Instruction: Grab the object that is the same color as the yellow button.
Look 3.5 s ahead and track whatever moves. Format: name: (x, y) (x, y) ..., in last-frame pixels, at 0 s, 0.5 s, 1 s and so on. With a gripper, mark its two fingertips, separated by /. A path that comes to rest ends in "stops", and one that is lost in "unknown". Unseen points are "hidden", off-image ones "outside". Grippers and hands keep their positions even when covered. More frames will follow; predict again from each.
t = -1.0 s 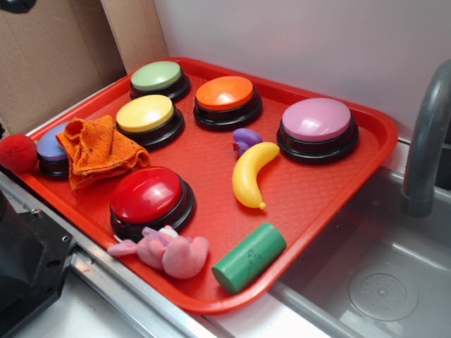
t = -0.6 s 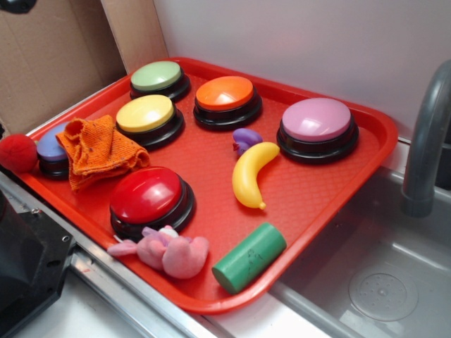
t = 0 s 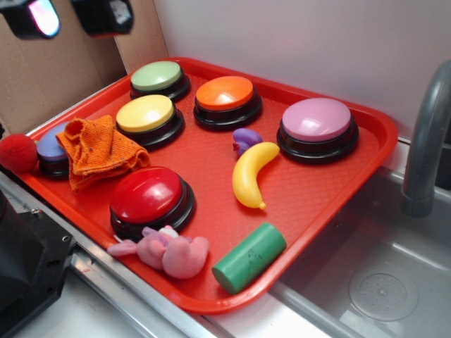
yellow toy banana: (251, 173) (251, 173) (251, 173) (252, 173) (256, 174) (249, 163) (211, 106) (171, 61)
pink button with black base: (318, 130) (318, 130) (318, 130) (319, 130) (325, 131) stops
robot's right gripper: (58, 43)/(117, 38) (127, 93)/(191, 82) (181, 136)/(242, 129) (217, 174)/(275, 175) (233, 187)/(282, 189) (235, 185)/(272, 190) (199, 116)/(232, 127) (151, 59)/(180, 68)

